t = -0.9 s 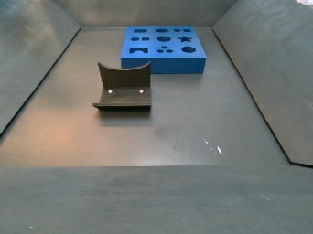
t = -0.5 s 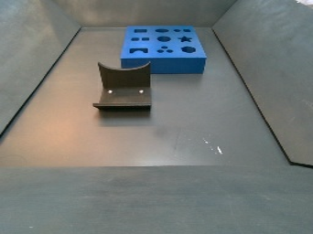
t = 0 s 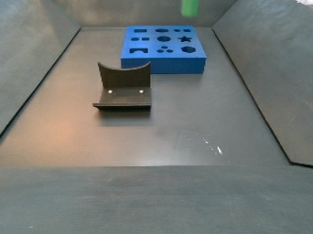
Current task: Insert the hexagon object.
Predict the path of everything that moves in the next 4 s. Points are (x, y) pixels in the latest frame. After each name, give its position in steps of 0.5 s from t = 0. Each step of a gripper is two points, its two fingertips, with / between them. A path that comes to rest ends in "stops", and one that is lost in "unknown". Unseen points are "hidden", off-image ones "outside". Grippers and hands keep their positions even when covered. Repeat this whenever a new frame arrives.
green hexagonal peg: (190, 5) (194, 19) (193, 26) (192, 30) (192, 31) (193, 30) (193, 30) (189, 30) (196, 39)
robot gripper: outside (185, 15)/(204, 16) (185, 22)/(203, 23) (184, 27)/(203, 27) (184, 28)/(202, 28) (185, 27)/(203, 28) (185, 26)/(203, 27) (181, 27)/(200, 28) (188, 37)/(205, 38)

